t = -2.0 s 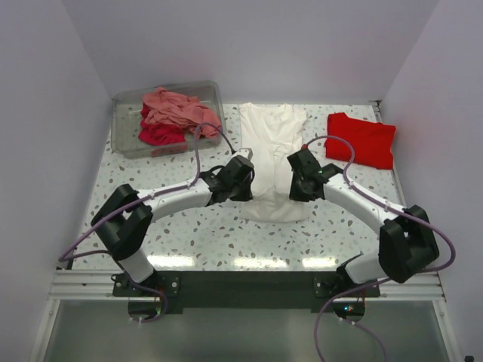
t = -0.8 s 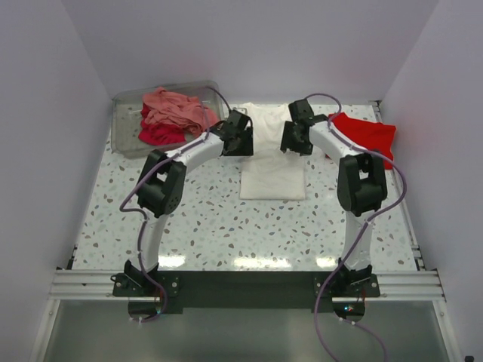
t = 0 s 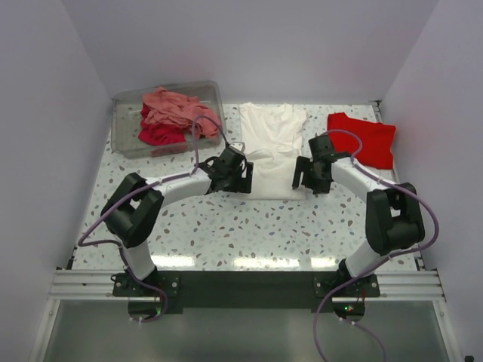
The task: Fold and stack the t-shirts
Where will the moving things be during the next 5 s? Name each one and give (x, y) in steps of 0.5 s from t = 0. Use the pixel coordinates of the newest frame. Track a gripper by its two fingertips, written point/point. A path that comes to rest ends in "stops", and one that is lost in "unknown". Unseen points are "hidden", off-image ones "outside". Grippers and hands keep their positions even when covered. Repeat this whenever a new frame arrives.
white t-shirt: (272, 152) (272, 152) (272, 152) (273, 158) (275, 166) (276, 178) (278, 190) (278, 196) (279, 194) (278, 183) (278, 183)
robot's left gripper: (228, 186)/(249, 188) (228, 188)/(248, 190) (234, 190)/(246, 191) (245, 195)/(245, 195) (243, 200)/(243, 200) (242, 218)/(242, 218) (249, 216)/(249, 216) (245, 197)/(245, 197) (244, 181)/(244, 181) (230, 150)/(253, 151) (219, 187)/(241, 189)
robot's right gripper: (294, 188)/(313, 192) (292, 193)/(310, 198) (295, 195)/(305, 198) (301, 200)/(301, 200) (308, 206)/(308, 206) (312, 217)/(312, 217) (318, 207)/(318, 207) (308, 179)/(308, 179) (301, 165)/(301, 165) (296, 137)/(321, 141) (302, 176)/(322, 184)

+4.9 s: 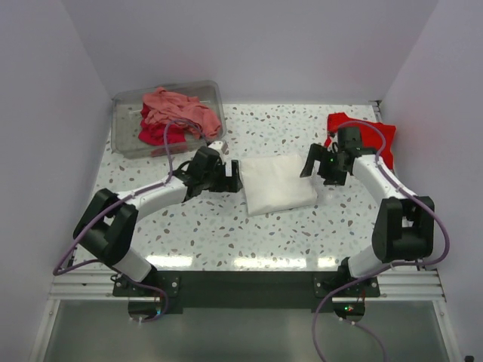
white t-shirt: (278, 183) (278, 183) (278, 183) (273, 184) (269, 183) (276, 168) (298, 130) (325, 123) (352, 117) (357, 119) (359, 131)
robot's left gripper: (219, 184)/(241, 185) (229, 187)/(249, 187) (236, 187)/(253, 186) (243, 186)/(259, 186) (250, 186)/(266, 187) (234, 182)/(255, 183) (224, 195)/(245, 197) (224, 201)/(245, 202) (225, 200)/(245, 202) (223, 201)/(244, 203) (218, 205)/(239, 206)
robot's right gripper: (302, 175)/(324, 182) (301, 174)/(317, 183) (296, 177)/(310, 186) (278, 183)/(288, 187) (276, 188)/(277, 188) (282, 158)/(283, 158) (308, 118)/(309, 118) (339, 117)/(341, 117) (362, 111)/(364, 111) (367, 114)/(371, 116) (383, 103)/(410, 112)

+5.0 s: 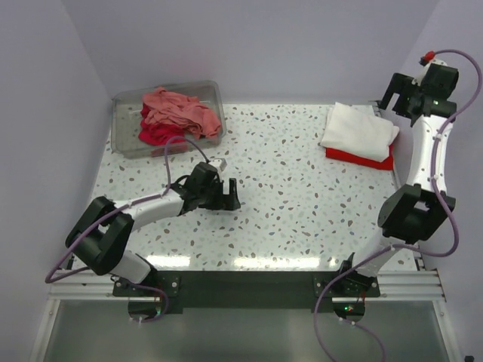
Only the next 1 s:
robot's left gripper: (218, 204)/(239, 206) (214, 195)/(236, 197) (198, 188)/(222, 188)
robot's right gripper: (383, 103)/(411, 112) (335, 140)/(361, 146) (301, 183)/(325, 183)

